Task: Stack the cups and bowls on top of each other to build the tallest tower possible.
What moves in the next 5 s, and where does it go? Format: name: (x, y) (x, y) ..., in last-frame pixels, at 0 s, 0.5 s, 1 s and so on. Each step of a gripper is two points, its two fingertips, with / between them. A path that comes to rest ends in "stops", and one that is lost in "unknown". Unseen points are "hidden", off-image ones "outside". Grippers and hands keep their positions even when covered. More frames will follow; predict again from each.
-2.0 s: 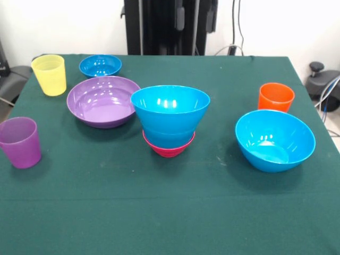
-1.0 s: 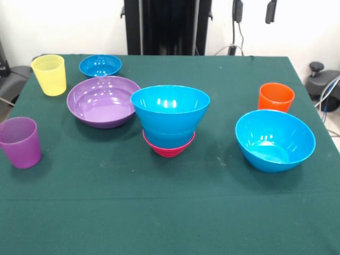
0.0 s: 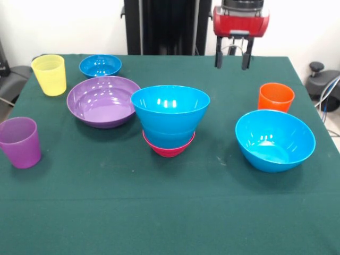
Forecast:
red gripper with black fingers: (218, 67)/(245, 69) (224, 65)/(250, 67) (228, 58)/(255, 60) (226, 58)/(252, 60) (225, 62)/(250, 65) (235, 67)/(258, 70) (235, 67)/(259, 70) (238, 67)/(262, 71) (251, 63)/(276, 67) (248, 55)/(273, 60) (227, 46)/(254, 51)

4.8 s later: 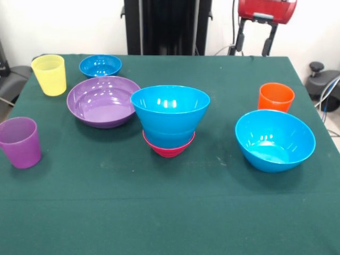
red gripper with black fingers: (238, 51)/(265, 56) (211, 38)/(237, 44) (153, 33)/(175, 40) (147, 43)/(168, 47) (144, 45)/(164, 46) (129, 40)/(147, 40) (122, 41)/(141, 41) (119, 45)/(137, 44) (116, 50)/(134, 50) (113, 56)/(131, 56) (108, 63)/(128, 62)

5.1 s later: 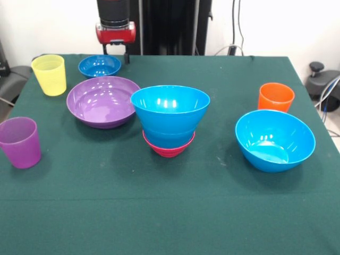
small dark blue bowl: (99, 67) (99, 68) (97, 69) (95, 68) (92, 67) (99, 68) (99, 68) (99, 68) (99, 68) (109, 67) (106, 67)
red gripper with black fingers: (107, 64)/(127, 64) (107, 69)/(128, 70) (107, 70)/(128, 70) (104, 66)/(125, 67) (95, 48)/(116, 50) (91, 38)/(113, 40) (98, 44)/(120, 44) (104, 56)/(126, 56) (105, 71)/(126, 70) (110, 83)/(132, 83) (114, 84)/(135, 84)

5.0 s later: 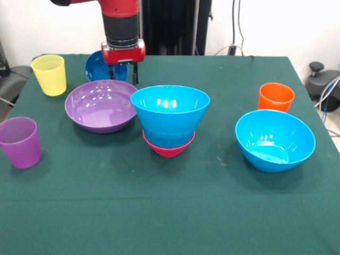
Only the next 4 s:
red gripper with black fingers: (114, 84)/(135, 84) (104, 77)/(125, 76) (92, 56)/(114, 57) (99, 54)/(121, 55) (118, 58)/(137, 57) (130, 58)/(148, 55) (134, 60)/(152, 56) (127, 58)/(145, 56) (117, 56)/(136, 55)

